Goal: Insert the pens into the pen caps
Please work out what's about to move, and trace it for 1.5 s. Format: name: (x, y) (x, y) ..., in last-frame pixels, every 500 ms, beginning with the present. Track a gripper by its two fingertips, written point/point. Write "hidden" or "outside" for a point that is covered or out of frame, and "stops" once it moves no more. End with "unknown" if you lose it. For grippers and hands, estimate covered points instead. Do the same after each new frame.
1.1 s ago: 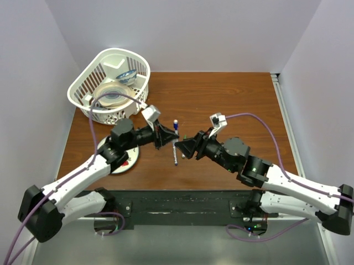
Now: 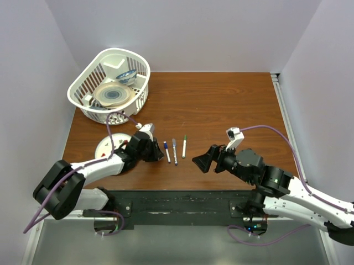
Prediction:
robot's left gripper: (160, 155)/(163, 155) (154, 133)/(166, 140) (141, 135)/(153, 145) (142, 137)/(154, 147)
robot's right gripper: (193, 158)/(207, 155) (197, 159)/(213, 154) (189, 156)/(207, 152) (185, 152)/(203, 148)

